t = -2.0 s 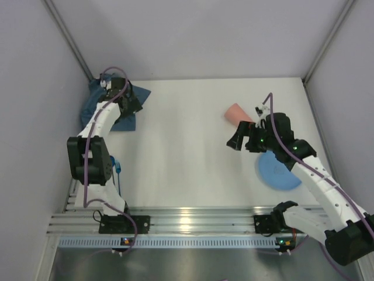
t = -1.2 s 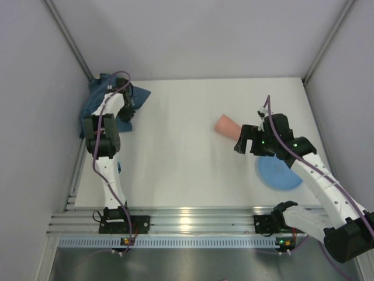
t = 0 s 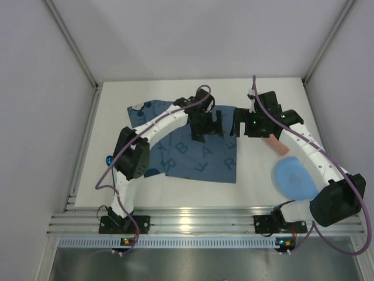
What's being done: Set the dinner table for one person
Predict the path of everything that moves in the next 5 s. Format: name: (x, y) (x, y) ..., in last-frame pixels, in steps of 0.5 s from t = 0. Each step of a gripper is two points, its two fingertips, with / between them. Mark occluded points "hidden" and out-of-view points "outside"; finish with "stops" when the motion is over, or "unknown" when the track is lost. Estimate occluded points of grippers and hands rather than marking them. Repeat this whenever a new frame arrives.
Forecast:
blue letter-print placemat: (187, 140) (187, 140) (187, 140) (184, 139) (195, 138) (195, 142) stops
pink cup: (276, 143) (277, 129) (263, 130) (248, 132) (269, 133) (295, 148) (304, 145) (306, 143) (306, 143) (306, 142) (307, 139)
robot's left gripper: (205, 141)/(223, 137) (148, 163)/(167, 156) (140, 169)/(157, 162) (153, 163)/(153, 163) (143, 163)/(143, 163) (131, 168)/(149, 161) (133, 157)/(151, 148) (135, 165)/(153, 158) (135, 164)/(153, 159) stops
robot's right gripper: (232, 134)/(252, 135) (222, 150)/(240, 151) (219, 152)/(236, 154) (223, 150)/(223, 150) (249, 147)/(249, 147) (246, 143)/(261, 148) (298, 111)/(316, 126) (317, 132)/(329, 151) (308, 146)/(318, 165) (310, 134)/(319, 153) (309, 134)/(315, 146)

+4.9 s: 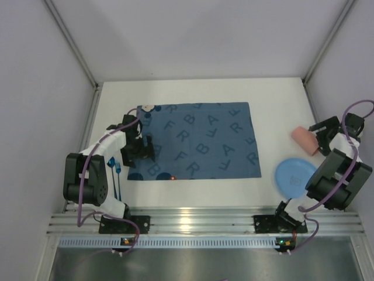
pink cup: (306, 140) (311, 135) (273, 82) (243, 112) (243, 113) (238, 111) stops
metallic blue spoon: (113, 174) (113, 174) (113, 174) (113, 174) (113, 174) (113, 174) (113, 174) (113, 174) (113, 174) (113, 173) (112, 160)
robot's left gripper: (136, 166)/(154, 161) (139, 168)/(157, 164) (138, 167)/(157, 163) (134, 162)/(153, 158) (134, 162)/(153, 157) (129, 157)/(148, 150) (103, 168)/(119, 157) (103, 169)/(118, 160) (104, 165)/(117, 157) (109, 161)/(115, 157) (106, 149)/(112, 145)
robot's right gripper: (310, 131)/(318, 147) (313, 129)/(313, 129) (270, 74)/(271, 75) (236, 107)/(237, 107) (220, 107)/(237, 112) (228, 98)/(248, 103) (239, 123)/(260, 127) (241, 136)/(263, 139) (242, 140)/(263, 143) stops

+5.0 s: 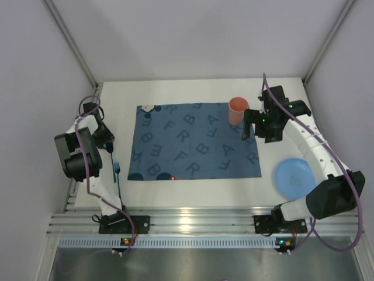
metallic blue spoon: (112, 159) (115, 139) (124, 122) (168, 123) (213, 133) (223, 136) (226, 138) stops
robot's left gripper: (106, 148)/(112, 144) (105, 127)/(111, 122) (108, 104)/(114, 100) (168, 101)/(174, 98) (218, 119)/(224, 117) (221, 120)/(227, 117) (220, 122)/(227, 118) (216, 120)/(225, 116) (152, 137)/(162, 133) (116, 164)/(125, 160) (117, 157)/(130, 155)
robot's right gripper: (244, 139)/(265, 141) (243, 139)/(264, 141) (240, 138)/(261, 140) (238, 132)/(258, 135) (247, 144)/(267, 148) (251, 154)/(273, 157) (251, 154)/(272, 157) (248, 156)/(269, 160) (246, 155)/(266, 159) (239, 153)/(259, 156) (238, 154)/(257, 157)

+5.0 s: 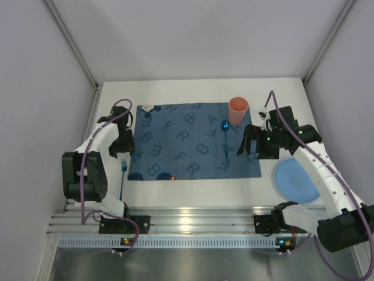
light blue plate: (298, 180) (298, 180) (298, 180) (298, 180) (298, 180) (298, 180) (298, 180) (298, 180) (301, 175) (296, 140) (235, 100)
metallic blue fork: (123, 177) (123, 177) (123, 177) (121, 170) (149, 145) (148, 141) (146, 142) stops
robot's left gripper: (117, 157)/(130, 155) (117, 163)/(128, 161) (123, 162)/(127, 161) (120, 154)/(123, 154) (147, 126)/(150, 126) (153, 122)/(156, 122) (147, 126)/(151, 124) (144, 124)/(154, 118) (141, 130)/(150, 124) (136, 125)/(146, 119) (126, 124)/(142, 114)
robot's right gripper: (238, 154)/(257, 157) (237, 152)/(257, 155) (238, 149)/(257, 152) (238, 149)/(258, 152) (239, 149)/(259, 152) (243, 150)/(264, 152) (253, 159)/(274, 164) (267, 164)/(288, 171) (280, 170)/(280, 170) (286, 125)/(286, 125) (209, 106)/(209, 106)

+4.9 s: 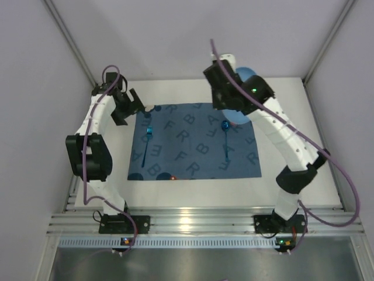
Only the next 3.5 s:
light blue plate: (240, 95) (204, 128) (199, 134) (196, 137) stops
robot's left gripper: (128, 124)/(144, 113) (117, 138)/(135, 127) (110, 145)/(129, 134) (109, 144)/(128, 133) (129, 147)/(145, 138) (118, 145)/(136, 143) (125, 142)/(141, 140) (124, 140)/(142, 138)
robot's right gripper: (220, 101)/(220, 101) (185, 133)/(185, 133) (179, 148)/(182, 146) (173, 146)/(191, 136) (220, 161)/(240, 155) (239, 162)/(258, 161) (240, 162)/(260, 162) (231, 157)/(252, 155)

